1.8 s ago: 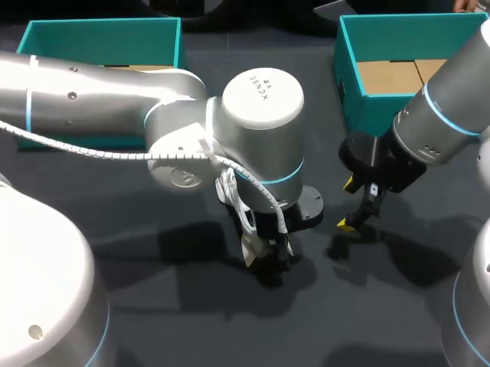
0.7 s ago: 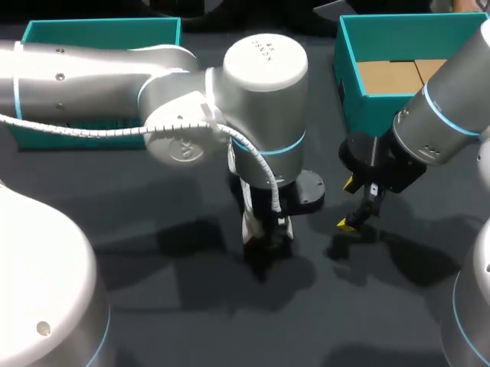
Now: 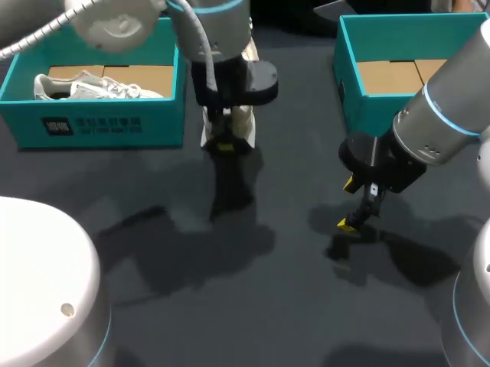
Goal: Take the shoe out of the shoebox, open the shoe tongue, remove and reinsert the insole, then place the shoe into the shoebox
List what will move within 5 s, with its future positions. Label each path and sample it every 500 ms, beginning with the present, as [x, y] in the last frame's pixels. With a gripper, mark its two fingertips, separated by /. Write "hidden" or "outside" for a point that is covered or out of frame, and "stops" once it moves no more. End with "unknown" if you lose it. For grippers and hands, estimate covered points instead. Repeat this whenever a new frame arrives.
beige sneaker: [228, 88] [184, 45] [132, 16] [78, 11] [50, 10] [45, 9] [54, 9] [67, 9] [77, 11] [81, 19] [82, 23]
robot's left gripper: [229, 145]/[229, 152] [171, 68]/[170, 74] [116, 36]/[113, 41] [55, 19]/[52, 23] [26, 15]/[22, 19] [23, 14]/[20, 18] [12, 17]/[6, 20] [5, 4]/outside [3, 2]/outside [2, 6]/outside [18, 10]/[11, 8]

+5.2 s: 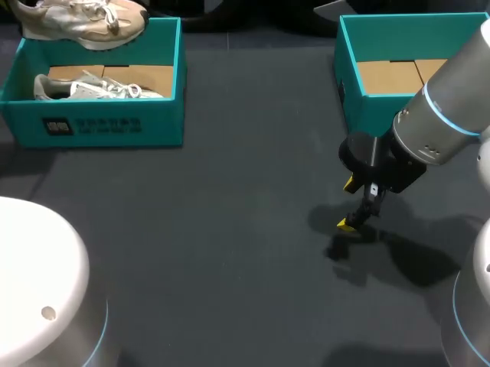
beige sneaker: [81, 21] [87, 24] [100, 29] [101, 38] [107, 49] [110, 57] [111, 61] stops
robot's left gripper: [17, 8]/[10, 7] [25, 14]/[17, 12] [40, 20]/[33, 19] [44, 32]/[37, 30] [51, 42]/[44, 40] [55, 53]/[48, 52] [57, 61]/[50, 60] [59, 65]/[53, 64] [67, 62]/[52, 60] [71, 48]/[47, 46] [63, 36]/[33, 34]

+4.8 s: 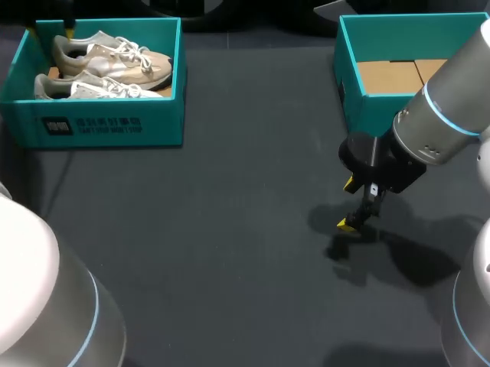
white and navy sneaker: [98, 99] [98, 99] [98, 99] [98, 99] [98, 99] [98, 99] [98, 99] [98, 99] [99, 98] [97, 94] [92, 85]
robot's left gripper: [68, 38]/[39, 37] [57, 41]/[24, 39] [50, 62]/[12, 60] [52, 75]/[14, 73] [50, 79]/[14, 76] [53, 85]/[23, 83] [53, 94]/[24, 92] [56, 102]/[31, 100] [49, 104]/[35, 104] [42, 104]/[34, 104] [33, 95]/[27, 95]

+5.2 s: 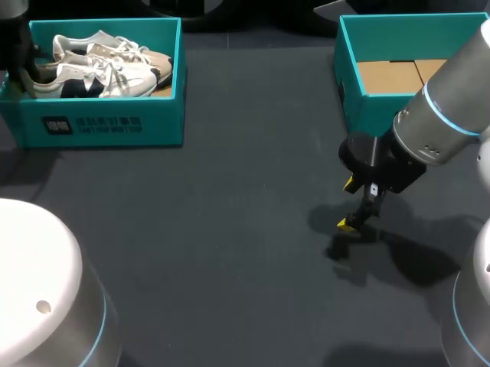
white and navy sneaker: [90, 81] [83, 64] [80, 56] [77, 49] [75, 43] [83, 54] [88, 75] [99, 102] [119, 128] [139, 155] [150, 167]
robot's left gripper: [31, 91]/[24, 91] [23, 68]/[17, 68] [11, 44]/[4, 43] outside outside [6, 57]/outside [4, 64]/outside [23, 98]/[15, 96] [34, 112]/[27, 110] [57, 143]/[49, 141] [68, 162]/[60, 160]

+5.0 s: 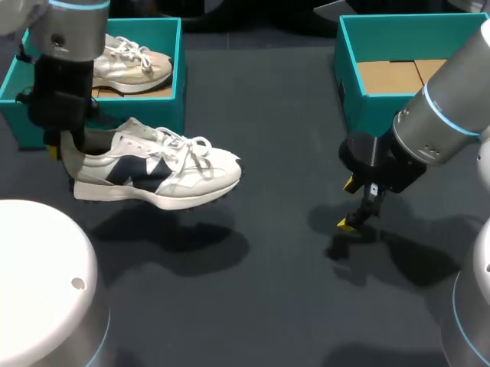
white and navy sneaker: [150, 167] [167, 180] [195, 202] [223, 223] [239, 230] [247, 229] stops
robot's left gripper: [68, 162]/[60, 160] [86, 173]/[79, 172] [124, 199]/[117, 198] [145, 212]/[139, 211] [162, 218]/[156, 217] [174, 219]/[168, 218] [186, 221]/[167, 217] [196, 203]/[151, 202] [164, 181]/[115, 190] [148, 166]/[102, 186] [133, 153]/[99, 183]

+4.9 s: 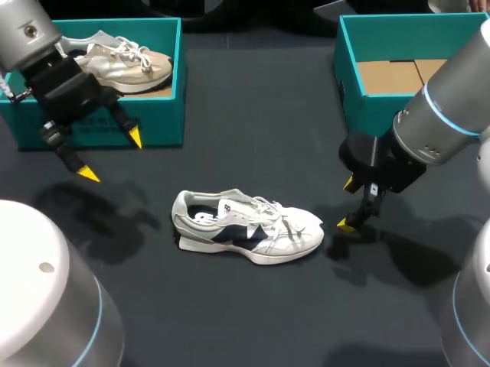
robot's left gripper: [135, 151]/[99, 181] [135, 173]/[113, 207] [134, 187]/[122, 220] [140, 189]/[132, 219] [154, 200]/[147, 230] [168, 205]/[160, 236] [173, 206]/[165, 237] [181, 206]/[173, 237] [187, 208]/[178, 239] [193, 207]/[183, 239] [202, 210]/[193, 241]

